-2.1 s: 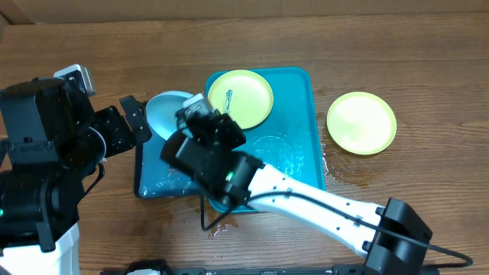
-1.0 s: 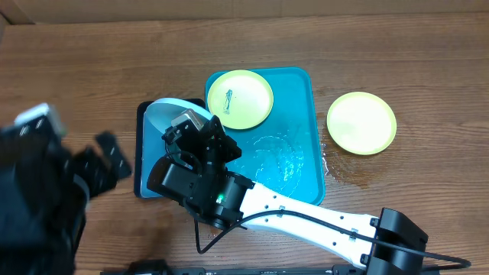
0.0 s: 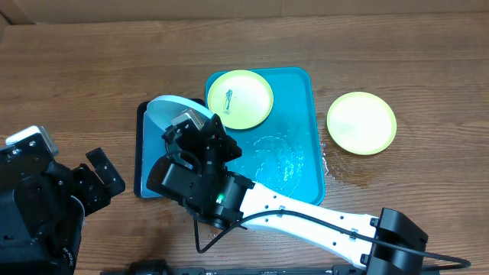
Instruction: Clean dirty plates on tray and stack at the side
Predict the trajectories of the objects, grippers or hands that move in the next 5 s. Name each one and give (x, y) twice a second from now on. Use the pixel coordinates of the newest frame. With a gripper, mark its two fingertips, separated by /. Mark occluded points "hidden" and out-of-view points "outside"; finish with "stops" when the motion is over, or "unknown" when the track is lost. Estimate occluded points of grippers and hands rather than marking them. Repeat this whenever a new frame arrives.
light blue plate: (184, 122) (202, 113) (328, 86) (378, 107) (361, 123) stops
yellow plate: (240, 99) (240, 99) (240, 99) (240, 99) (240, 99) (240, 99) (253, 119) (266, 138) (267, 146) stops
robot's left gripper: (46, 181)/(102, 153) (46, 181)/(102, 153) (46, 181)/(102, 153) (46, 181)/(102, 153) (46, 181)/(102, 153) (46, 181)/(102, 153) (46, 181)/(102, 153) (45, 177)/(101, 149) (92, 167)/(141, 146) (150, 170)/(178, 159) (178, 175)/(178, 174)
robot's right gripper: (220, 118)/(220, 118) (242, 107)/(242, 107) (409, 92)/(409, 92) (396, 138)/(402, 144) (331, 90)/(346, 93) (269, 96)/(294, 92) (288, 118)/(288, 118) (312, 125)/(312, 125) (296, 159)/(304, 160) (300, 149)/(308, 149) (301, 152)/(310, 153)

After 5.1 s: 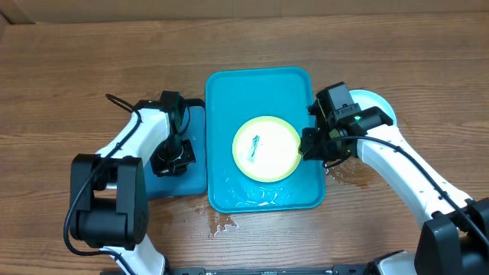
dark green sponge: (176, 163) (176, 157) (180, 156) (183, 153) (185, 151) (186, 151) (182, 151) (202, 129) (243, 136) (249, 151) (250, 155)
robot's left gripper: (177, 175)/(178, 175) (166, 156)/(184, 150) (177, 156)/(177, 156) (177, 158)/(178, 158) (173, 158)/(186, 154) (173, 150)/(187, 146) (180, 162)/(180, 162) (185, 114)/(185, 114) (258, 135)/(258, 135) (240, 152)/(240, 152) (261, 136)/(261, 136)
robot's right gripper: (301, 153)/(310, 153) (301, 153)/(310, 153) (301, 153)/(310, 154) (301, 153)/(310, 154) (301, 153)/(310, 154) (306, 150)/(318, 150) (305, 146)/(317, 147) (297, 153)/(301, 153) (300, 157)/(300, 157) (299, 160)/(299, 160) (299, 161)/(299, 161)

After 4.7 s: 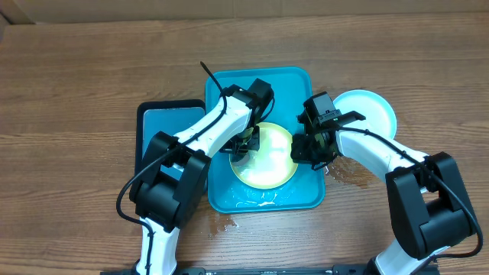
yellow plate: (264, 156) (264, 159) (264, 161) (261, 160) (262, 158) (262, 160) (263, 160) (263, 159) (264, 159) (264, 159) (253, 159)
dark green sponge: (241, 152) (256, 157) (260, 161) (241, 150) (269, 154) (248, 160) (245, 161) (251, 162) (229, 148) (187, 157) (177, 171)
robot's left gripper: (234, 151)/(234, 151) (283, 144)/(284, 144) (260, 168)/(260, 168) (231, 151)/(231, 151) (282, 150)/(282, 150) (242, 166)/(243, 166) (238, 146)/(238, 146) (282, 159)/(282, 159) (230, 146)/(230, 146) (171, 153)/(171, 153) (163, 150)/(184, 141)

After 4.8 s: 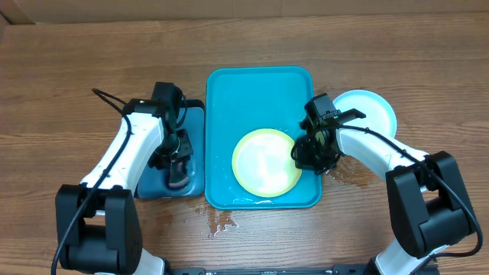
yellow plate: (267, 163) (233, 154) (199, 145) (179, 137) (178, 131) (178, 125) (175, 124) (166, 127) (195, 98) (341, 77) (381, 96)
robot's left gripper: (169, 164)/(182, 159) (138, 122)/(180, 105) (110, 132)/(159, 116) (114, 134)/(162, 118) (118, 130)/(165, 114) (134, 132)/(174, 107) (107, 141)/(149, 112) (48, 155)/(94, 116) stops
robot's right gripper: (302, 170)/(302, 170) (284, 118)/(284, 118) (220, 129)/(221, 129) (219, 127)/(219, 127) (224, 119)/(224, 119) (221, 117)/(221, 117) (220, 118)/(221, 118) (207, 114)/(207, 114) (219, 115)/(219, 115) (405, 89)/(405, 89) (394, 134)/(395, 136)

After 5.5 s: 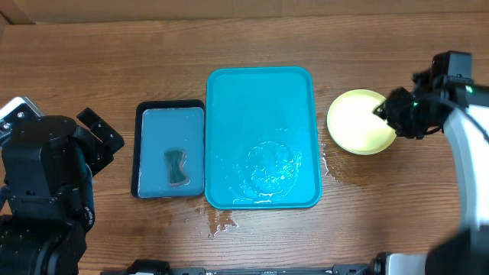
robot's left gripper: (46, 155)/(93, 116) (46, 155)/(93, 116) (46, 155)/(93, 116) (46, 155)/(93, 116) (46, 155)/(93, 116) (46, 155)/(93, 116) (46, 155)/(93, 116) (64, 117)/(120, 102) (116, 150)/(165, 153) (142, 153)/(183, 157) (148, 160)/(186, 163)
robot's right gripper: (370, 111)/(385, 120) (318, 129)/(352, 117) (338, 110)/(381, 99) (358, 145)/(401, 140) (353, 154)/(393, 148) (350, 157)/(388, 152) stops

